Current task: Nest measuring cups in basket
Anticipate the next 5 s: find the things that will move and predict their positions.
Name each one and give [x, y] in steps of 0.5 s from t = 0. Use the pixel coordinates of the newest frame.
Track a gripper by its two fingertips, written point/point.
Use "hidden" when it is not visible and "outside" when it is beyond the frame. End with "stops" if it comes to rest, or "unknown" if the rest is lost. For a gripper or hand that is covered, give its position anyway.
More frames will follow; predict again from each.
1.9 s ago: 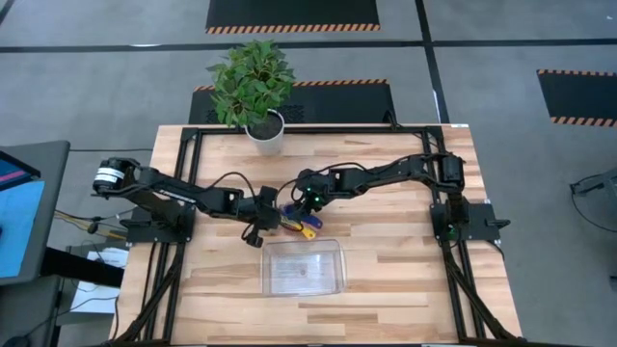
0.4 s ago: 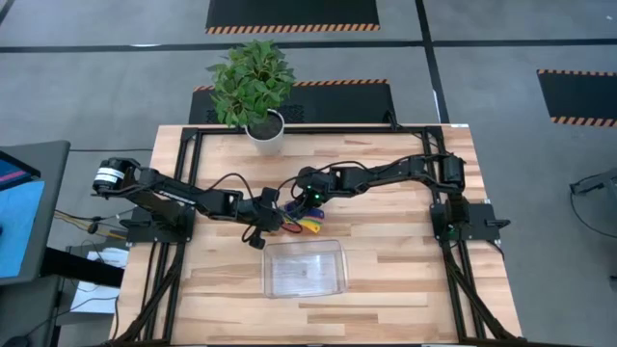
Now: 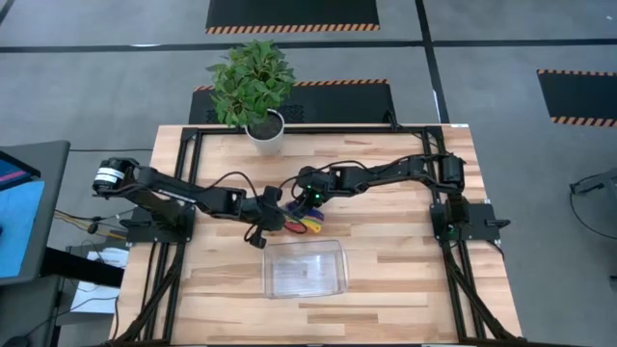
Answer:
robot's left gripper: [285, 216]/[285, 217] [290, 213]/[290, 213] [284, 221]/[284, 222] [286, 224]/[286, 225] [281, 221]/[281, 221] [280, 220]/[280, 221] [275, 222]/[275, 223] [254, 219]/[253, 220] [245, 226]/[245, 226] [251, 219]/[251, 220] [256, 217]/[256, 218]
robot's right gripper: [293, 216]/[295, 214] [296, 215]/[297, 214] [292, 213]/[294, 212] [292, 215]/[294, 213] [290, 217]/[296, 212] [292, 214]/[300, 207] [295, 210]/[302, 203] [325, 197]/[331, 189] [368, 202]/[377, 192] [361, 204]/[362, 201] [319, 208]/[318, 205]

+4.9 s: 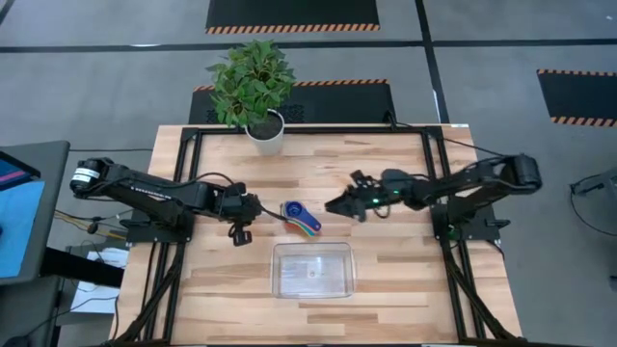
robot's left gripper: [254, 218]/[254, 218] [268, 215]/[268, 217] [272, 199]/[275, 202] [272, 197]/[275, 200] [284, 192]/[287, 194] [272, 211]/[277, 212] [271, 210]/[278, 212] [266, 210]/[279, 212] [261, 212]/[276, 214] [259, 217]/[275, 221] [260, 217]/[275, 221]
robot's right gripper: [327, 209]/[326, 205] [315, 210]/[310, 207] [343, 189]/[332, 185] [322, 192]/[318, 190] [327, 183]/[326, 182] [339, 184]/[337, 182] [339, 182]/[337, 181] [338, 189]/[336, 187] [328, 204]/[326, 203] [317, 208]/[317, 207] [315, 216]/[316, 214]

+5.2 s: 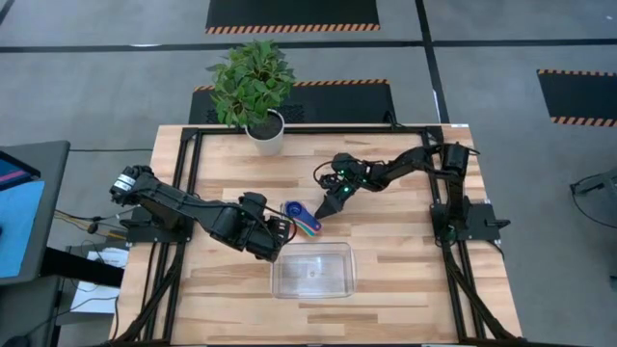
nested colorful measuring cups: [298, 217] [297, 218] [294, 220] [292, 219] [289, 217] [287, 216] [287, 213] [297, 225] [314, 255] [319, 267] [320, 268]
robot's left gripper: [260, 217]/[275, 221] [260, 218]/[276, 222] [260, 219]/[275, 223] [259, 221]/[274, 226] [257, 220]/[272, 226] [254, 220]/[269, 227] [251, 219]/[265, 226] [241, 214]/[255, 221] [242, 203]/[256, 212] [242, 202]/[256, 211] [253, 199]/[266, 208]
robot's right gripper: [314, 219]/[315, 216] [305, 224]/[305, 221] [302, 231]/[302, 228] [296, 232]/[298, 228] [294, 232]/[294, 231] [292, 230]/[292, 229] [291, 223]/[290, 222] [302, 226]/[301, 226] [331, 268]/[330, 266] [330, 275]/[329, 274] [335, 278]/[334, 277]

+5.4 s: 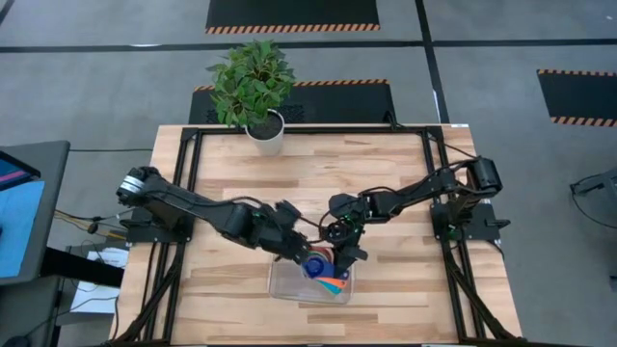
robot's left gripper: [293, 225]/[304, 236] [300, 239]/[311, 250] [300, 241]/[310, 252] [301, 241]/[311, 253] [302, 246]/[312, 258] [300, 244]/[309, 256] [266, 228]/[275, 242] [296, 232]/[302, 248] [305, 252]/[305, 253] [307, 286]/[307, 286] [318, 287]/[318, 287]
robot's right gripper: [335, 279]/[334, 278] [332, 285]/[331, 284] [329, 281]/[329, 278] [329, 281]/[328, 276] [328, 278]/[327, 274] [327, 272]/[326, 269] [344, 252]/[343, 249] [352, 237]/[352, 230] [338, 263]/[337, 260] [319, 266]/[319, 265] [326, 266]/[326, 266]

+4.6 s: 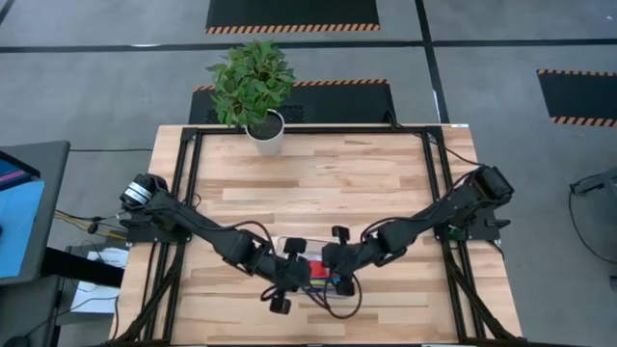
robot's left gripper: [309, 283]/[309, 284] [319, 290]/[319, 290] [317, 288]/[317, 288] [316, 291]/[316, 291] [314, 292]/[314, 292] [312, 291]/[312, 291] [313, 285]/[313, 285] [310, 280]/[310, 280] [311, 269]/[311, 269] [304, 277]/[304, 277] [297, 283]/[297, 283]
robot's right gripper: [321, 266]/[321, 266] [326, 265]/[326, 264] [324, 261]/[324, 260] [320, 259]/[320, 259] [315, 260]/[315, 260] [311, 273]/[311, 272] [313, 276]/[313, 276] [316, 281]/[316, 281] [320, 284]/[320, 283] [317, 275]/[317, 274] [314, 264]/[314, 263]

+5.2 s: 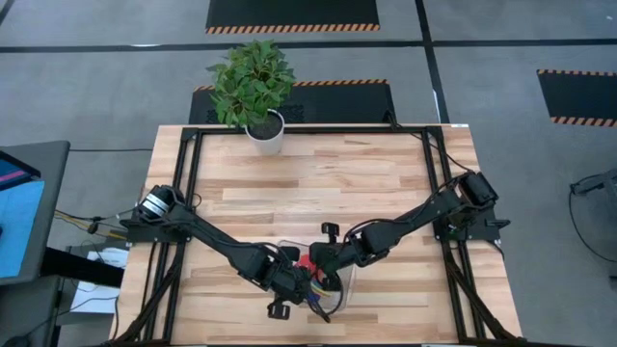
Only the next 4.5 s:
nested colorful measuring cups: [307, 279] [307, 279] [310, 279] [312, 280] [317, 280] [322, 279] [328, 279] stops
clear plastic basket: [312, 276] [312, 275] [313, 275] [313, 275] [318, 274] [322, 273] stops
robot's left gripper: [296, 287]/[296, 287] [296, 283]/[296, 283] [302, 276]/[302, 276] [303, 273]/[303, 273] [308, 266]/[308, 266] [307, 265]/[307, 265] [308, 279]/[308, 279] [317, 280]/[317, 280] [316, 275]/[316, 275] [327, 270]/[327, 270]
robot's right gripper: [313, 261]/[313, 261] [312, 258]/[312, 258] [311, 256]/[311, 255] [312, 266]/[312, 265] [311, 267]/[311, 266] [319, 262]/[319, 260] [328, 262]/[329, 261] [337, 259]/[337, 258] stops

